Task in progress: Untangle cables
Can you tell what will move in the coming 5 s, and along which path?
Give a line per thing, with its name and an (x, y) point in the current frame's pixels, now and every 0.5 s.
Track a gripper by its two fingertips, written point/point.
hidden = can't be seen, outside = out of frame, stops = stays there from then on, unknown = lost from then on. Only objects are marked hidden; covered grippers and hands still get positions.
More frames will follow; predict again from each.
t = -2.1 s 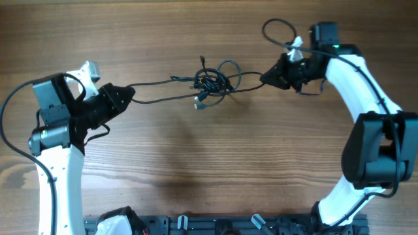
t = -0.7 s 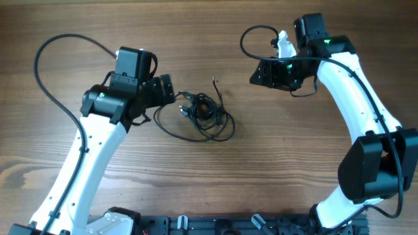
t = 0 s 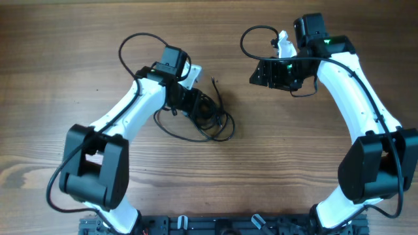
tangled black cables: (202, 116) (203, 116) (204, 109) (198, 93) (200, 90) (201, 87) (201, 87) (199, 92) (196, 98) (193, 101) (192, 97)
robot's left gripper: (188, 102)/(200, 106) (192, 103)/(200, 106) (193, 101)/(193, 101) (190, 87)/(190, 87) (197, 75)/(197, 75) (201, 75)/(201, 75) (199, 71)/(199, 71) (179, 83)/(179, 83) (183, 86)/(183, 86) stops
robot's right gripper: (251, 81)/(268, 85) (250, 82)/(268, 85) (227, 84)/(239, 86) (202, 79)/(209, 83) (204, 84)/(211, 87) (202, 85)/(208, 88) (205, 86)/(205, 86) (225, 82)/(225, 82) (194, 107)/(199, 104) (184, 103)/(188, 96) (186, 102)/(189, 96)

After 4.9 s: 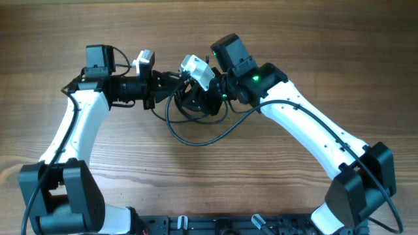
tangled black cables: (192, 97) (191, 97) (179, 103) (183, 109) (186, 115) (190, 110) (200, 96) (179, 111) (178, 111) (177, 110) (168, 107)
robot's left gripper: (183, 85)/(183, 85) (183, 85)/(183, 85) (168, 87)/(168, 87) (168, 95)/(168, 94) (174, 91)/(174, 91) (172, 90)/(172, 90) (172, 89)/(172, 89) (169, 91)/(169, 91) stops
robot's right gripper: (184, 103)/(189, 95) (189, 98)/(189, 98) (213, 113)/(213, 113) (196, 108)/(202, 101) (187, 112)/(197, 103) (199, 102)/(199, 102) (224, 80)/(232, 79) (190, 101)/(197, 94) (187, 108)/(192, 103) (179, 104)/(184, 99) (169, 100)/(173, 96)

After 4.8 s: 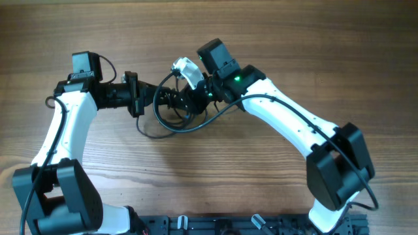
tangled black cables: (172, 110) (160, 106) (150, 114) (149, 117) (148, 119) (147, 117) (174, 90) (191, 75) (193, 76) (190, 71) (185, 70)
robot's left gripper: (169, 91)/(169, 91) (167, 90)/(167, 90) (141, 124)/(143, 122) (128, 124)/(145, 110) (127, 127)/(138, 119) (133, 123)/(134, 123) (173, 76)/(173, 76) (181, 78)/(182, 78) (186, 79)/(186, 79) (177, 89)/(177, 89) (166, 96)/(167, 96)
robot's right gripper: (173, 104)/(177, 99) (173, 100)/(173, 100) (207, 96)/(207, 96) (206, 96)/(210, 96) (206, 97)/(212, 96) (205, 96)/(210, 95) (190, 96)/(194, 96) (189, 85)/(195, 87) (192, 81)/(193, 82) (197, 72)/(198, 73) (219, 48)/(219, 49)

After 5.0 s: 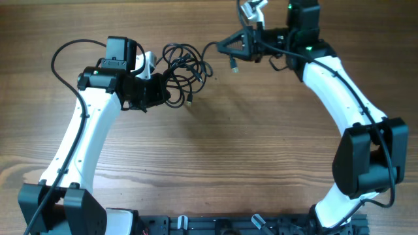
tangled black cables: (185, 70) (211, 78) (196, 82) (197, 105) (199, 109) (189, 106) (188, 103) (192, 99) (194, 100) (180, 111) (171, 115)
robot's left gripper: (166, 96)/(167, 96) (191, 88)/(191, 88) (175, 78)/(175, 78) (185, 89)/(185, 89) (187, 84)/(187, 84) (175, 72)/(175, 72) (182, 68)/(182, 68) (160, 59)/(160, 59) (120, 105)/(120, 105) (96, 117)/(97, 117) (127, 89)/(148, 80)
robot's right gripper: (219, 48)/(219, 49) (257, 82)/(257, 82) (251, 84)/(266, 87) (219, 73)/(236, 71) (205, 84)/(218, 75) (197, 84)/(208, 75) (188, 91)/(194, 85) (200, 78)/(201, 78) (235, 73)/(236, 74) (298, 49)/(298, 49) (273, 56)/(284, 61)

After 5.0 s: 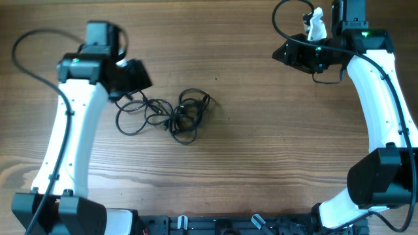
tangled black cables: (171, 115) (170, 115) (170, 115) (167, 109) (166, 109) (168, 114) (185, 97) (202, 80) (208, 64) (224, 73) (238, 75)
robot's left gripper: (127, 89)/(148, 80) (194, 125)/(205, 126) (184, 126)/(197, 127) (187, 122)/(192, 122) (190, 117)/(196, 118) (207, 96)/(208, 96) (205, 67)/(206, 67) (210, 60)/(210, 60) (167, 30)/(167, 30) (160, 52)/(160, 52) (168, 98)/(198, 95)
robot's right gripper: (273, 56)/(284, 61) (273, 57)/(286, 62) (274, 57)/(288, 63) (274, 58)/(288, 63) (274, 58)/(288, 64) (269, 59)/(285, 65) (237, 53)/(245, 53) (219, 56)/(224, 58) (244, 53)/(245, 53) (260, 62)/(262, 62) (272, 68)/(274, 68)

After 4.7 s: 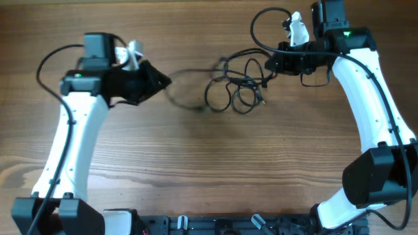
tangled black cables: (234, 84) (240, 69) (246, 54) (255, 70) (257, 74) (258, 74) (235, 76) (211, 78) (199, 82) (200, 82) (202, 82)
robot's left gripper: (165, 84)/(169, 81) (170, 82)/(199, 77) (185, 86)/(207, 77) (209, 61)/(222, 57) (234, 60)/(247, 59) (247, 59)/(247, 59) (221, 47)/(221, 47) (186, 46)/(186, 46) (188, 58)/(188, 58) (195, 64)/(195, 64) (182, 75)/(182, 75)
robot's right gripper: (267, 65)/(269, 66) (268, 68)/(268, 68) (262, 41)/(263, 41) (277, 46)/(277, 46) (275, 49)/(276, 49) (277, 54)/(277, 54) (254, 66)/(255, 66) (236, 62)/(241, 64) (231, 53)/(244, 51) (195, 43)/(215, 53) (202, 48)/(202, 48)

